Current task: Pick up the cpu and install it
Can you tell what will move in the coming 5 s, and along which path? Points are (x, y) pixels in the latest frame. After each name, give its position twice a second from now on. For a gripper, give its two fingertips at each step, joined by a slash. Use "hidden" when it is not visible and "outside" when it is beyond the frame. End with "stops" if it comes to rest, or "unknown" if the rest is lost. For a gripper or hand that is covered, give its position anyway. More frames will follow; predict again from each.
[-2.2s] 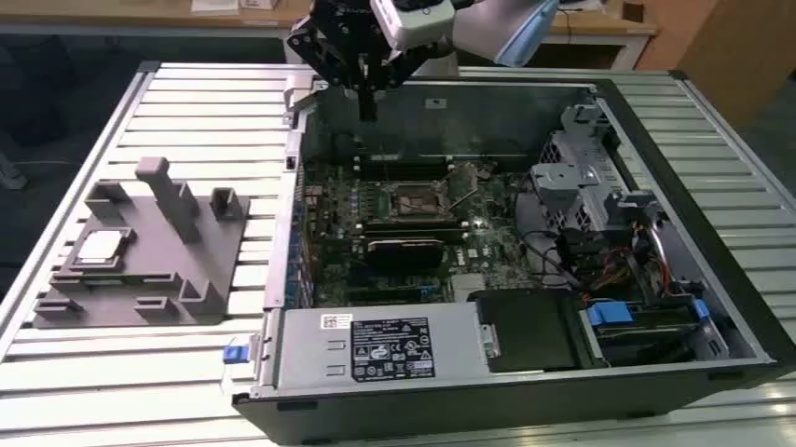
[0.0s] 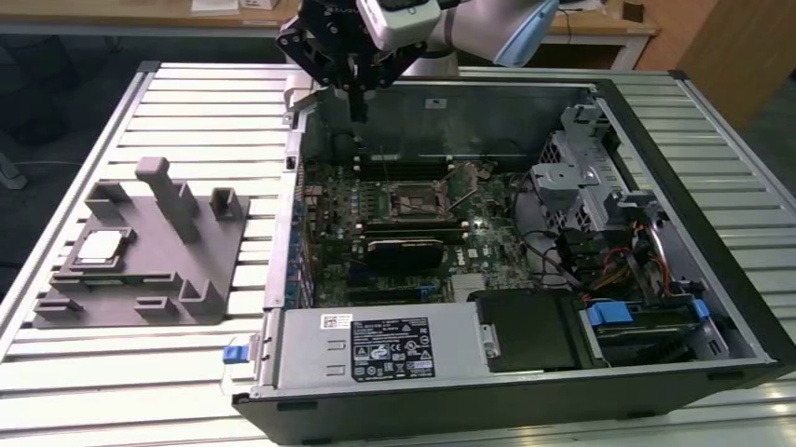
gripper: (358, 117)/(357, 117) (355, 117)/(355, 117) (353, 117)/(352, 117) (350, 117)/(350, 117) (348, 117)/(348, 117) (347, 117)/(346, 117) (346, 117)/(345, 117) stops

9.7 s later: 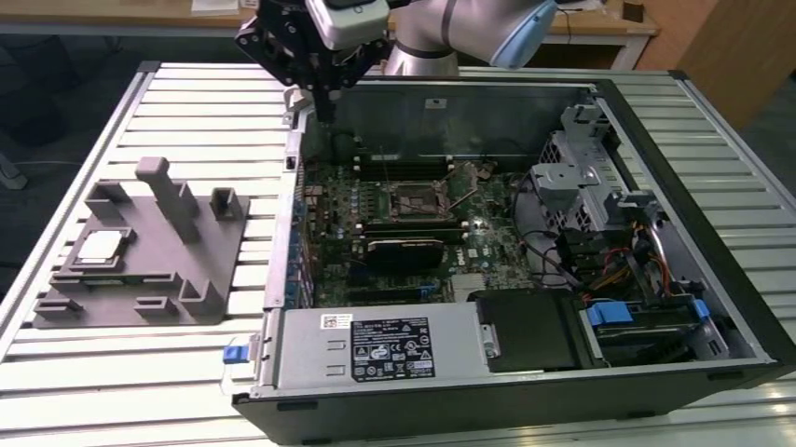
gripper: (325, 117)/(325, 117) (323, 117)/(322, 117) (320, 117)/(320, 117) (318, 117)/(318, 117) (316, 117)/(316, 117) (315, 117)/(315, 117) (314, 117)/(313, 117) (313, 117)/(312, 117) (310, 117)/(310, 117) (305, 117)/(305, 117) (298, 118)/(297, 118)

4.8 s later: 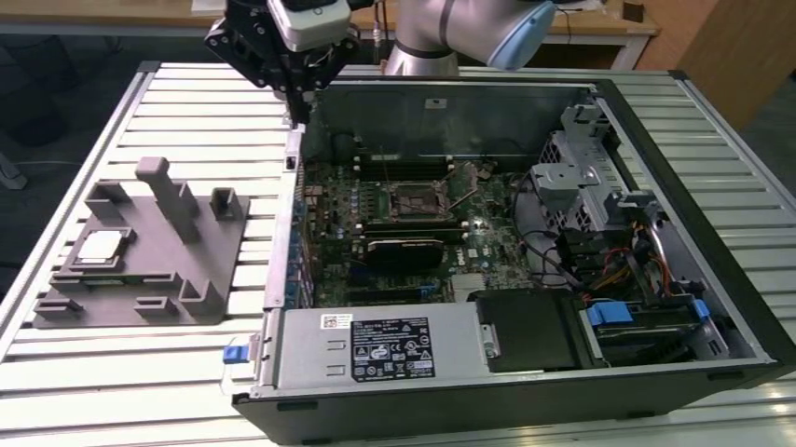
gripper: (301, 118)/(300, 118) (293, 120)/(292, 119) (284, 122)/(283, 122) (275, 123)/(274, 123) (268, 125)/(267, 125) (261, 126)/(261, 126) (255, 127)/(255, 127) (247, 128)/(246, 128) (238, 130)/(237, 130) (231, 131)/(230, 131) (222, 134)/(221, 134)

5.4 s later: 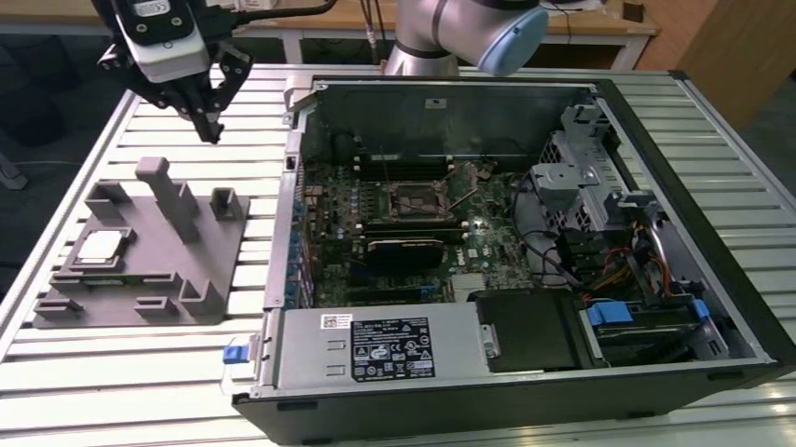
gripper: (214, 136)/(213, 136) (202, 139)/(201, 139) (193, 141)/(193, 141) (187, 144)/(186, 144) (176, 148)/(175, 148) (164, 152)/(163, 152) (151, 156)/(150, 156) (137, 159)/(137, 159) (126, 163)/(125, 163) (113, 168)/(113, 168) (102, 173)/(102, 173)

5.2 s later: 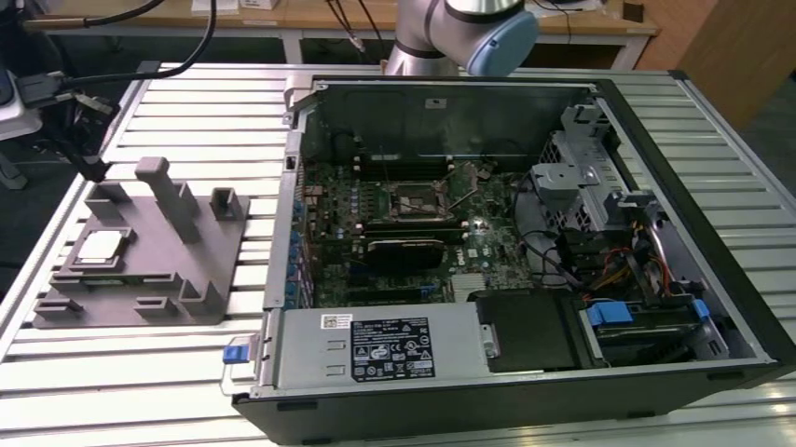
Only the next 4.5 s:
gripper: (99, 175)/(98, 175) (95, 179)/(94, 179) (94, 180)/(93, 180) (92, 180)/(92, 180) (91, 181)/(90, 181) (90, 182)/(89, 182) (87, 185)/(87, 185) (81, 189)/(81, 189) (76, 193)/(75, 193) (76, 198)/(75, 198)

